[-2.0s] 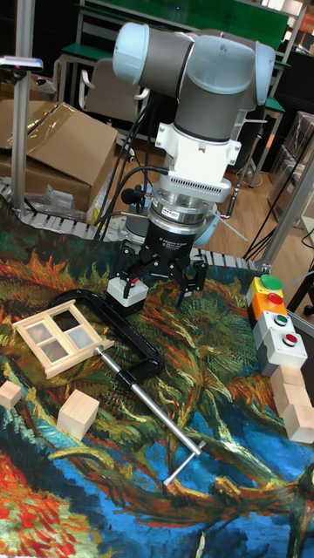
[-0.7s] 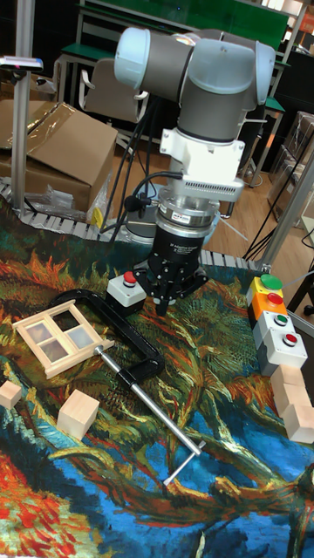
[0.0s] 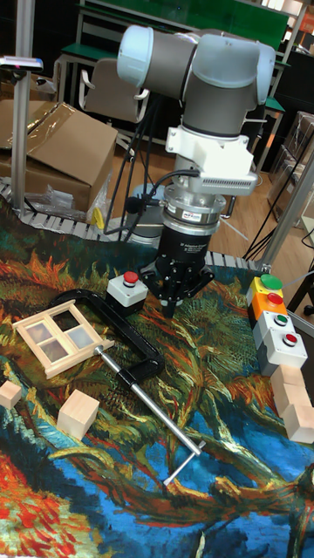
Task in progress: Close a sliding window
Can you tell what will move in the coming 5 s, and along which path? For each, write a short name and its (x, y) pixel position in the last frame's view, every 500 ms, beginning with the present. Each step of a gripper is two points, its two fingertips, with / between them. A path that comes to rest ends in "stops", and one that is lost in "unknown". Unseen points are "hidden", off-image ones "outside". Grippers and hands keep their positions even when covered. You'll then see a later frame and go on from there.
black two-finger gripper: (166, 317)/(170, 317) (166, 323)/(170, 323) (148, 323)/(152, 323) (138, 325)/(141, 325) (134, 328)/(138, 328) (134, 329)/(137, 329) (134, 329)/(137, 329) (135, 329)/(138, 329) (136, 329)/(140, 329) stops

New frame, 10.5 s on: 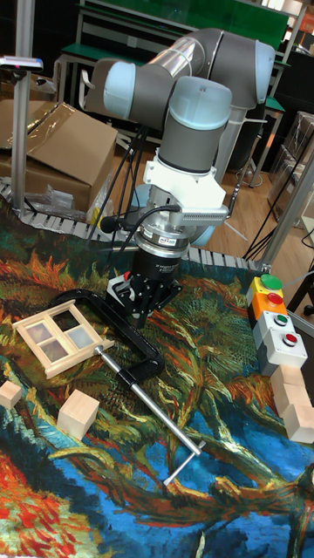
black two-finger gripper: (139, 328)/(142, 328) (139, 327)/(143, 328) (140, 327)/(143, 327) (140, 326)/(143, 327) (132, 327)/(135, 327) (120, 328)/(123, 328) (114, 330)/(117, 331) (109, 329)/(112, 330) (101, 329)/(104, 330) (91, 330)/(94, 330) (89, 332)/(92, 332)

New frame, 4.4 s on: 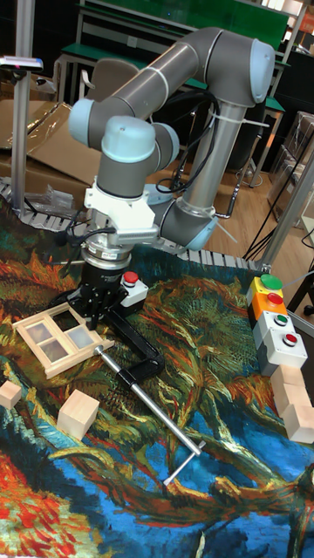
black two-finger gripper: (91, 329)/(95, 330) (89, 331)/(93, 332) (87, 333)/(91, 333) (86, 334)/(89, 334) (84, 336)/(88, 335) (86, 337)/(89, 336) (84, 338)/(88, 338) (81, 337)/(85, 336) (78, 336)/(82, 335) (77, 333)/(80, 333) (76, 330)/(79, 329)

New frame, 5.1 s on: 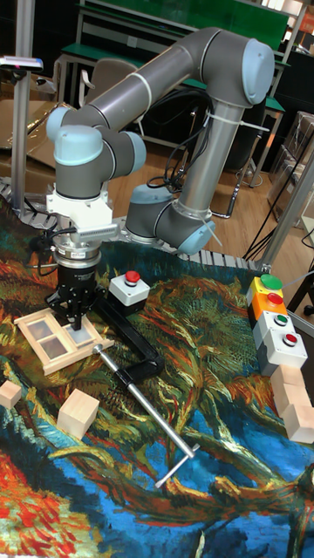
black two-finger gripper: (76, 330)/(79, 329) (71, 322)/(75, 322) (71, 317)/(74, 316) (72, 319)/(76, 319) (76, 325)/(79, 324) (73, 322)/(76, 322) (70, 320)/(74, 319) (68, 317)/(72, 317) (68, 314)/(72, 313) (69, 311)/(72, 310) (71, 308)/(74, 308)

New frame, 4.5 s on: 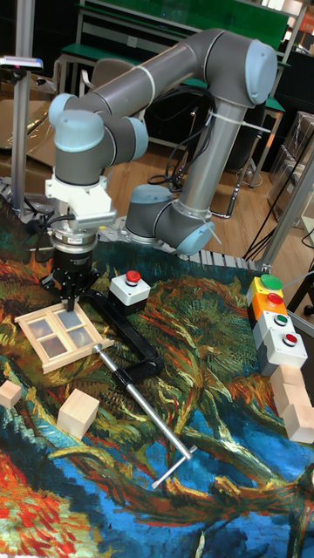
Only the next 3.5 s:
black two-finger gripper: (69, 311)/(72, 310) (71, 308)/(74, 308) (73, 305)/(77, 306) (93, 308)/(96, 309) (112, 312)/(116, 312) (129, 322)/(132, 323) (144, 338)/(147, 338) (158, 353)/(162, 353)

